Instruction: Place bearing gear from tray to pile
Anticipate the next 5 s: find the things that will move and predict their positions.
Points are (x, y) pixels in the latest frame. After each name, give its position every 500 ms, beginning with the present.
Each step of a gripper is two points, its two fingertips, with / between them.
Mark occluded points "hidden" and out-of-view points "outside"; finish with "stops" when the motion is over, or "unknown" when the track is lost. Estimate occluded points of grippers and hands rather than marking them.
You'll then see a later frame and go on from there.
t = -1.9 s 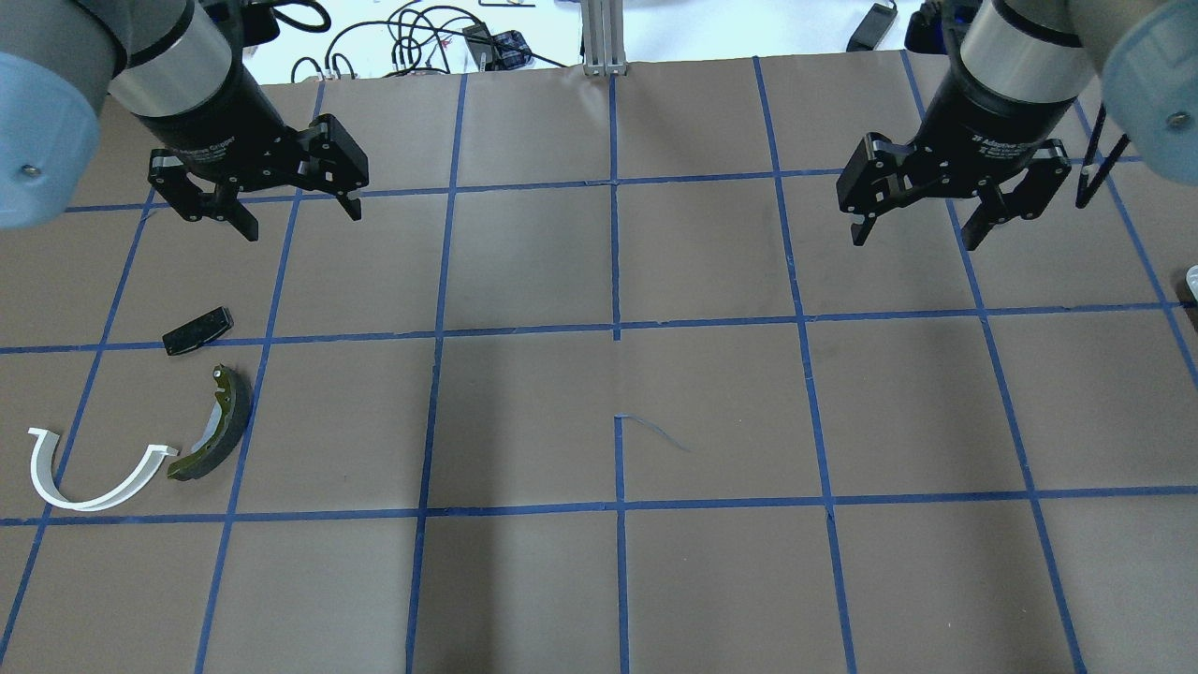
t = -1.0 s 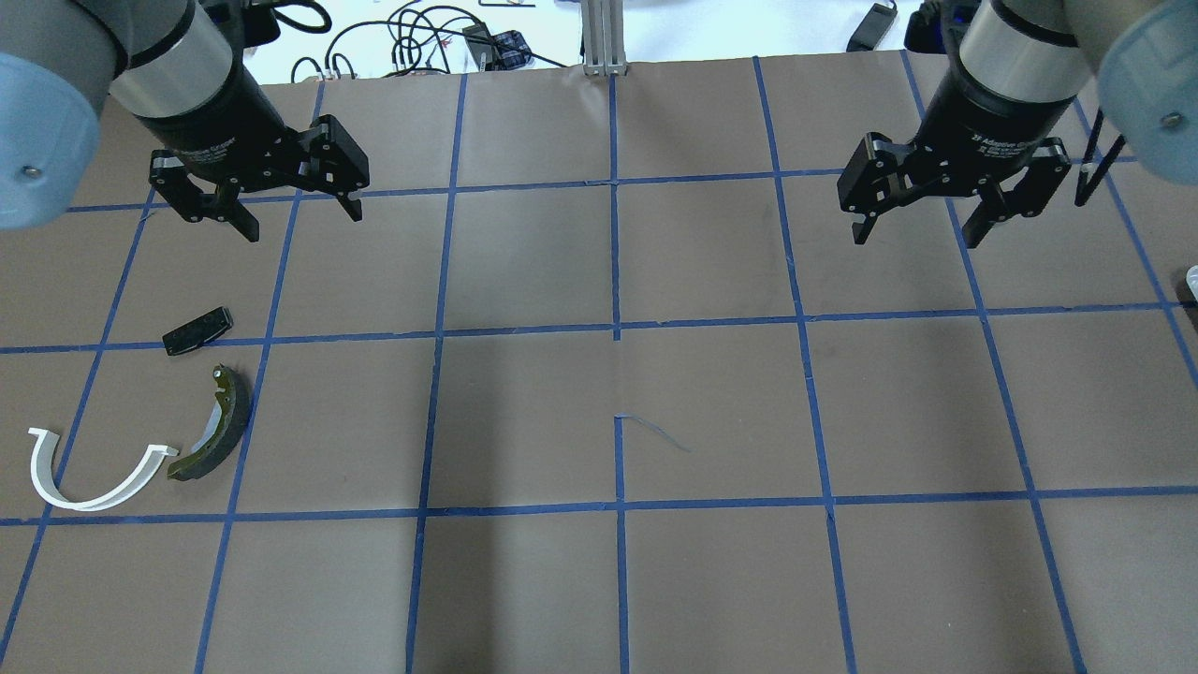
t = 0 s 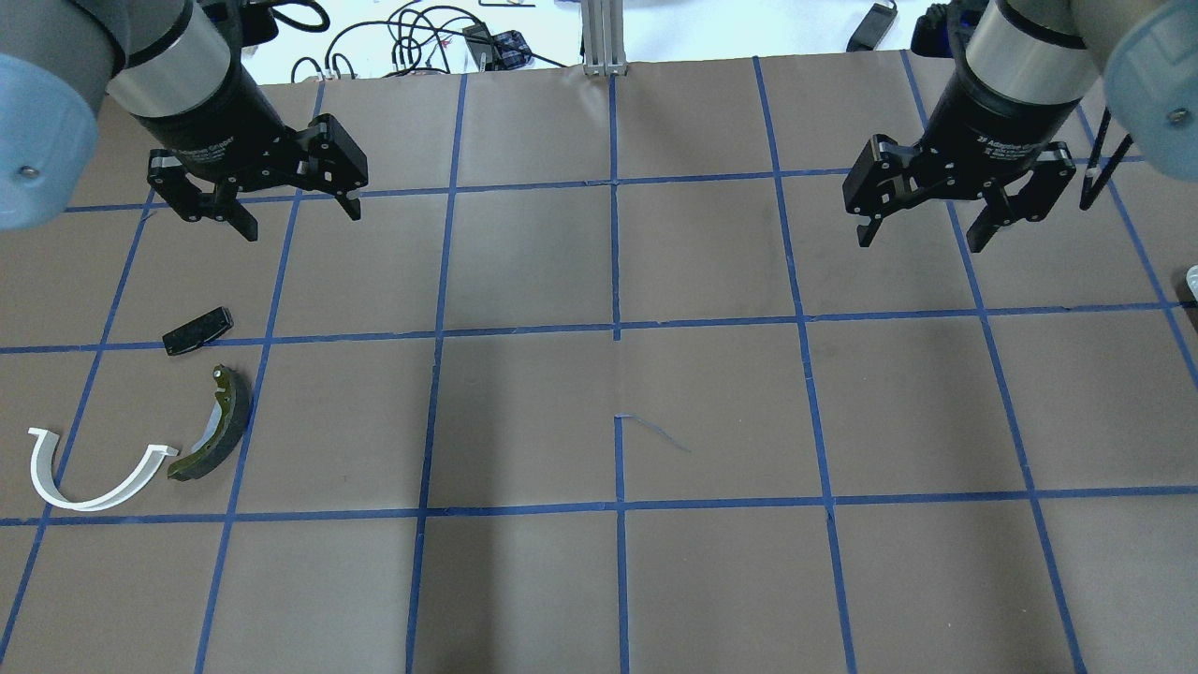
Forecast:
robot's right gripper: (868, 240)/(970, 244) (916, 233)/(1018, 239) (1019, 247)/(1115, 247) (1050, 244)/(1139, 241) (1115, 242)/(1196, 234) outside outside outside outside outside outside

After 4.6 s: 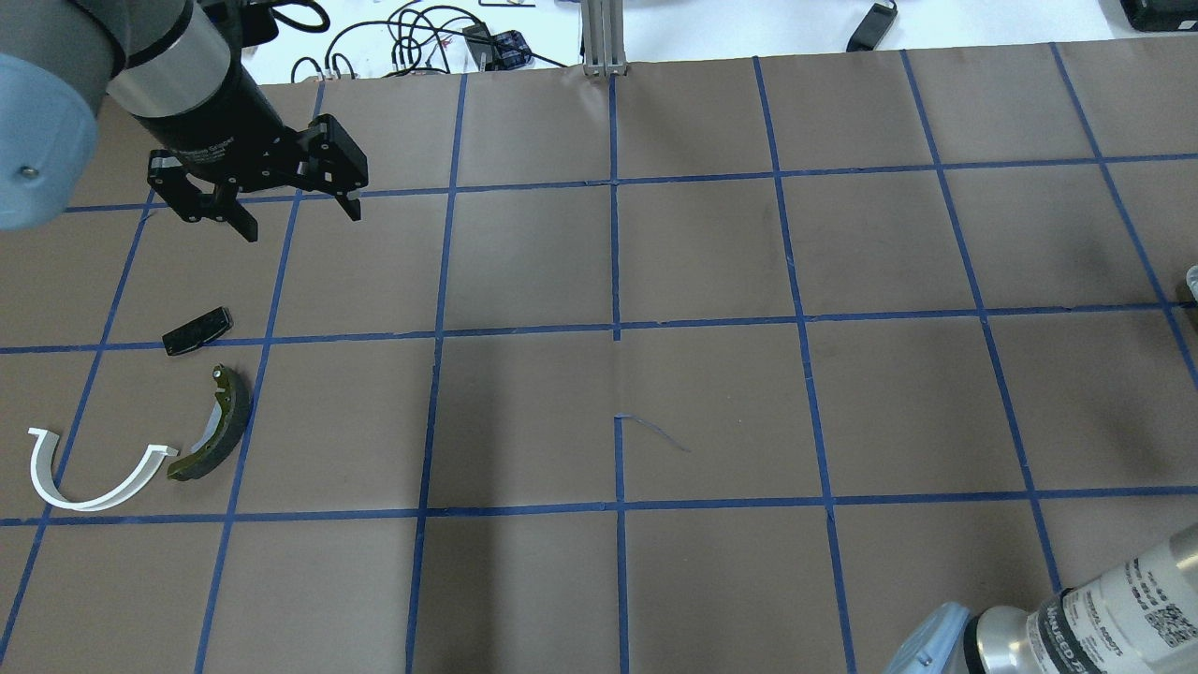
small black bearing gear: hidden hidden hidden hidden hidden hidden hidden hidden (965, 216) (838, 229) (681, 302)
robot's right gripper: outside outside outside outside outside outside outside (1086, 218)/(1097, 211) (928, 204)/(942, 199) (772, 234)/(787, 232) (655, 301)/(670, 300)

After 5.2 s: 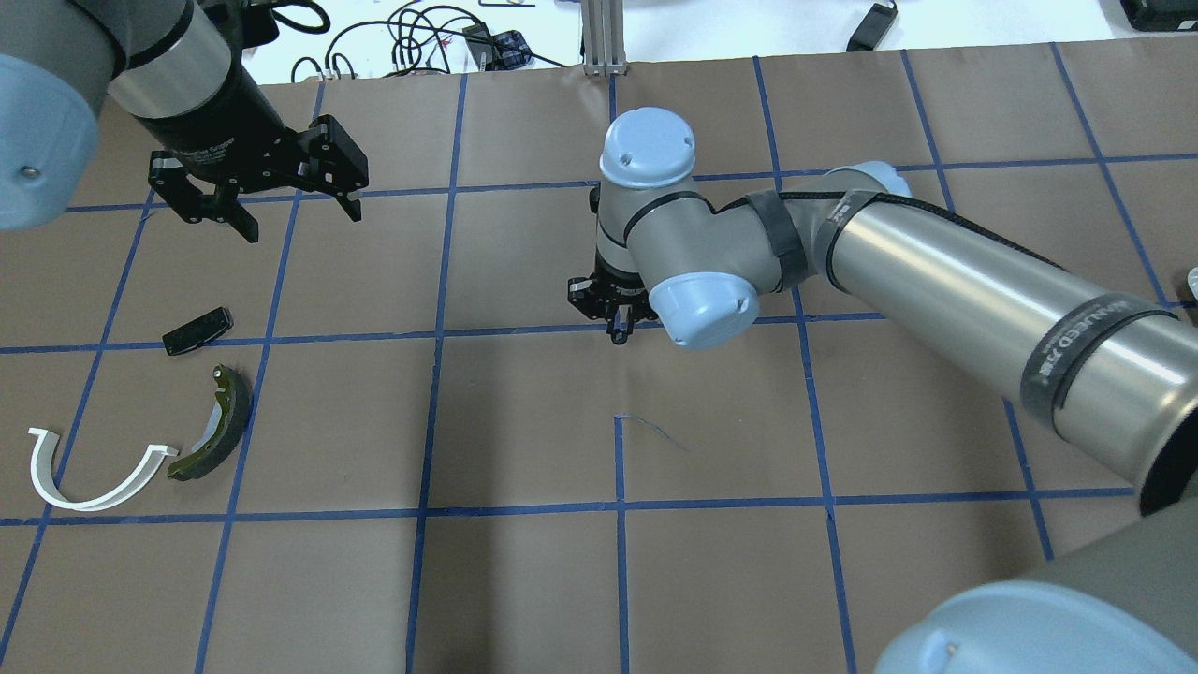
small black bearing gear: (620, 337) (594, 367) (584, 378) (584, 378) (584, 378) (584, 378) (584, 378) (568, 359) (481, 346) (397, 343) (308, 367)
robot's left gripper: (260, 233)/(353, 213) (267, 250)/(358, 230) (309, 298)/(391, 280) (438, 346)/(509, 330) (524, 370)/(590, 356) (543, 380)/(607, 368) (559, 379)/(601, 372) (570, 362)/(586, 359) (483, 341)/(500, 338) (319, 344)/(336, 343) (166, 381)/(183, 383)
robot's right gripper: (621, 331)/(635, 331) (572, 373)/(603, 373) (613, 316)/(679, 313) (784, 250)/(854, 239) (1009, 245)/(1075, 220) outside outside outside outside outside outside

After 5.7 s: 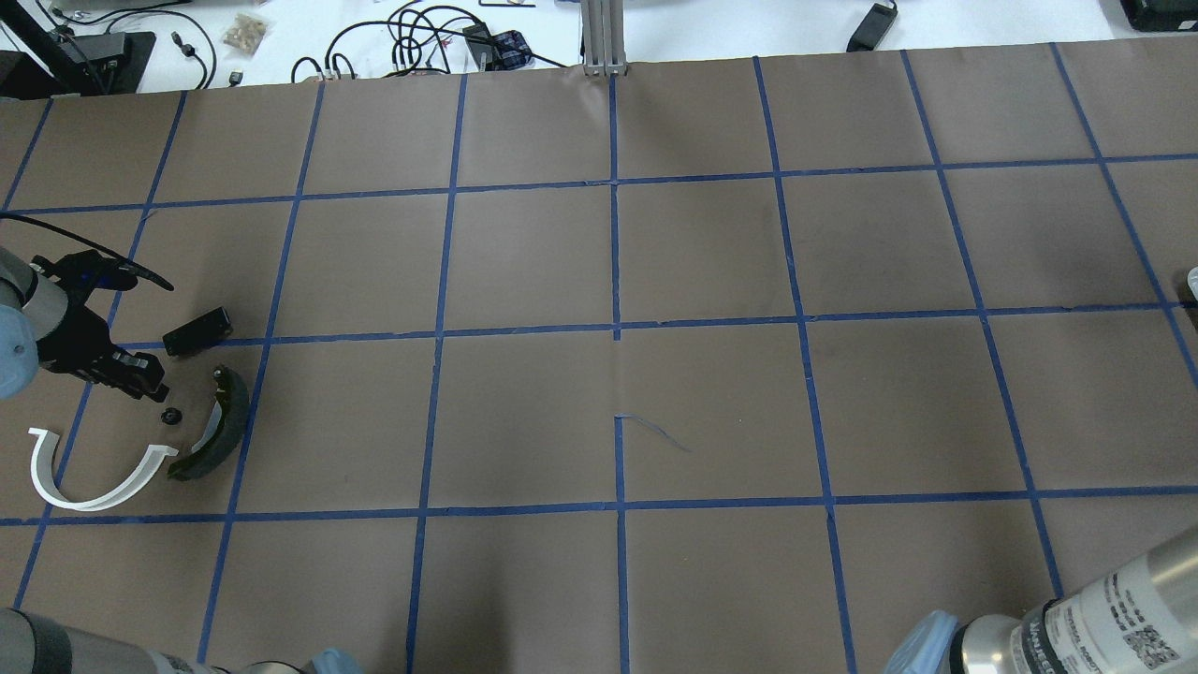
small black bearing gear: hidden (1117, 212) (895, 207) (751, 238) (683, 284) (615, 330) (565, 363) stops
robot's left gripper: (144, 394)/(162, 396) (119, 367)/(174, 375) (156, 319)/(227, 322) (222, 271)/(307, 267) (257, 238)/(355, 235) (261, 240)/(360, 238) (263, 244)/(361, 242) (321, 272)/(412, 268) (454, 323)/(530, 318) (524, 360)/(592, 356) (536, 372)/(601, 367)
robot's right gripper: outside (1141, 217)/(1156, 212) (890, 209)/(907, 208) (729, 253)/(746, 253) (626, 311)/(642, 313) (572, 360)/(591, 361) (576, 329)/(639, 332) (727, 250)/(802, 251) (847, 227)/(940, 225) (850, 231)/(947, 229) (828, 247)/(923, 241)

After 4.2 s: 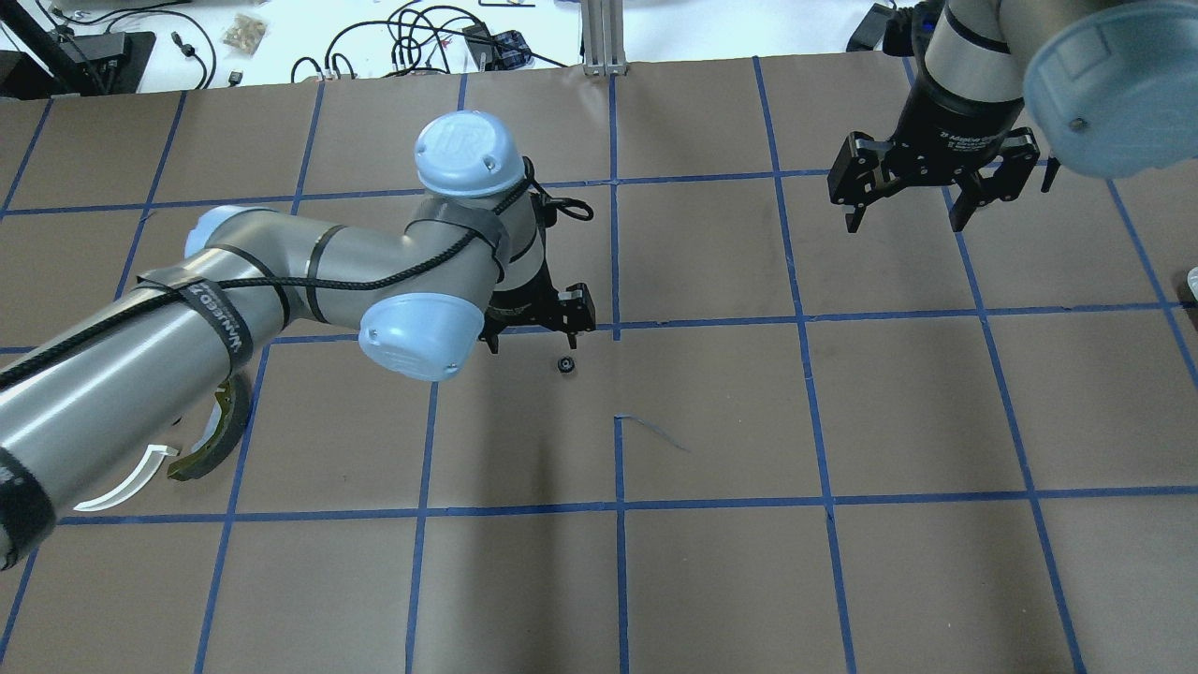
small black bearing gear: (565, 363) (565, 363) (565, 363) (567, 363) (552, 353) (428, 359) (247, 376) (181, 393) (158, 410) (135, 427) (135, 427)
robot's left gripper: (498, 346)/(570, 341) (532, 367)/(599, 362) (539, 372)/(601, 368) (560, 367)/(584, 365) (542, 350)/(559, 348) (414, 347)/(432, 345) (241, 369)/(261, 369) (128, 399)/(146, 401) (111, 416)/(127, 417) (101, 416)/(139, 418) (84, 380)/(152, 383)
robot's right gripper: (856, 227)/(952, 225) (836, 238)/(932, 234) (829, 247)/(923, 240) (830, 246)/(925, 240) (828, 245)/(923, 239) (829, 244)/(924, 238) stops

